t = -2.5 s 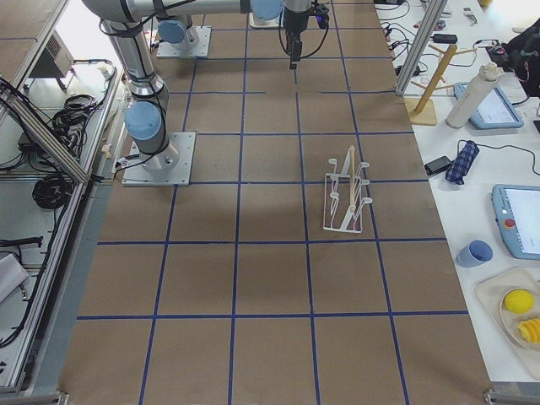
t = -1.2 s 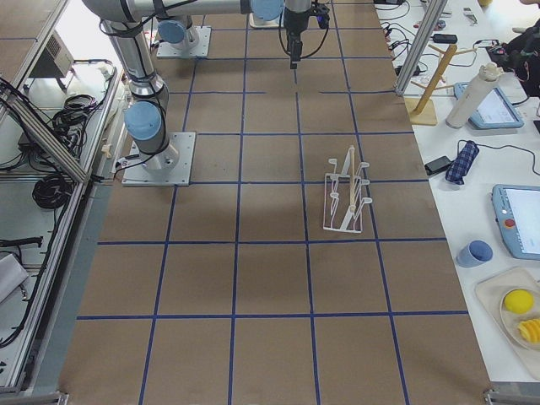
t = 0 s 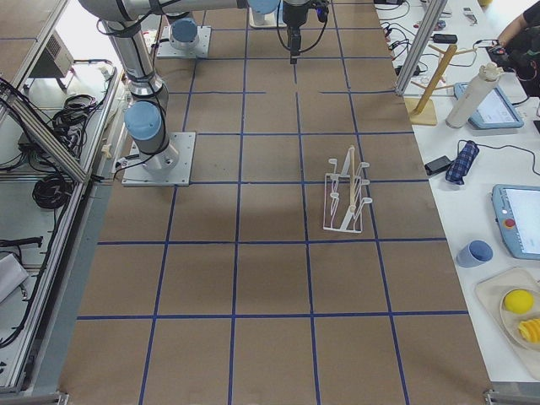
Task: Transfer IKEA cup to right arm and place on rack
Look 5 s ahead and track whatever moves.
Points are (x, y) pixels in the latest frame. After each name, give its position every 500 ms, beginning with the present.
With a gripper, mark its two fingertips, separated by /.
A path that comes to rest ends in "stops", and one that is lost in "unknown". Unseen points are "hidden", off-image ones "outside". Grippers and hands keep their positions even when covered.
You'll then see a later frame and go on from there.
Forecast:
robot's left gripper: outside outside outside outside outside/(282, 3) (286, 0)/(281, 5) (285, 3)/(281, 7) (284, 5)/(281, 9) (283, 7)/(283, 7) outside outside
robot's right gripper: (291, 49)/(293, 64) (291, 48)/(294, 64) (292, 49)/(294, 65) (295, 48)/(297, 63) (296, 46)/(298, 62) (295, 53)/(298, 69) (301, 69)/(306, 87) (304, 84)/(308, 108) (302, 54)/(300, 83) (303, 12)/(297, 41) outside/(292, 8)

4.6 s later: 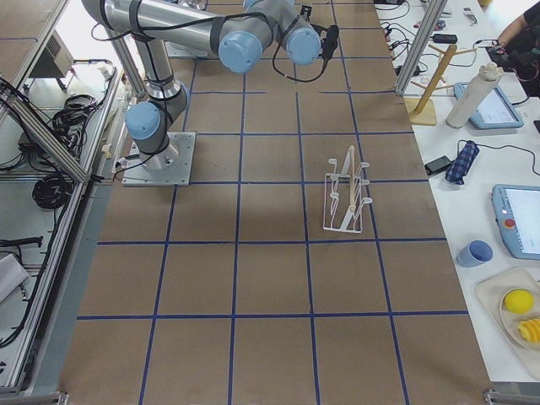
robot's right gripper: (303, 6)/(296, 36) outside/(293, 5) outside outside outside outside/(302, 0) outside/(302, 1) outside outside outside outside

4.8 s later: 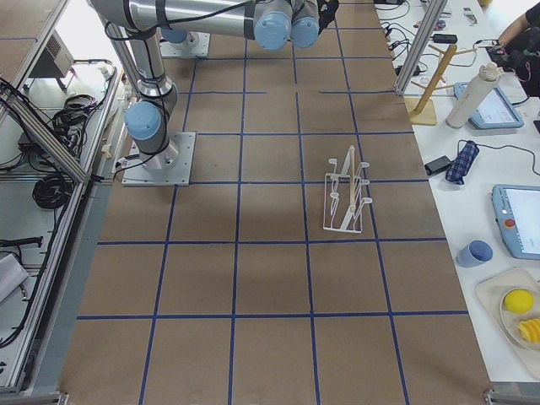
light blue cup: hidden hidden hidden (294, 35) (310, 77) (324, 114) (333, 136) (338, 153) (336, 159) (334, 166) (331, 168)
robot's left gripper: outside outside outside (289, 7)/(302, 1) outside/(294, 3) outside/(286, 1) outside/(281, 3) outside stops
robot's right gripper: outside outside outside/(305, 1) (304, 25)/(300, 43) (308, 68)/(308, 83) (331, 103)/(334, 115) (343, 129)/(345, 142) (342, 136)/(344, 149) (338, 138)/(340, 151) (339, 136)/(341, 152) (339, 127)/(342, 146)

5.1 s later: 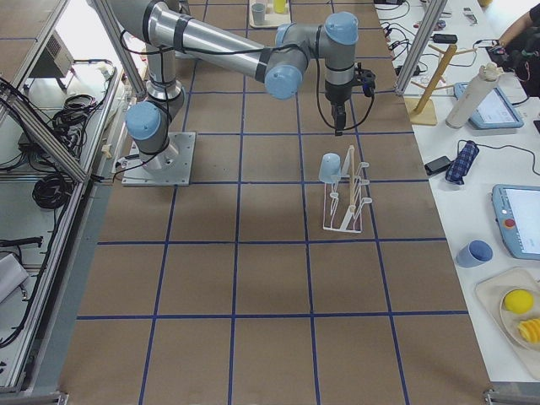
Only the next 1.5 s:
robot's right gripper: (337, 119)/(340, 138) (319, 69)/(323, 87) (304, 43)/(307, 60) (300, 44)/(302, 61)

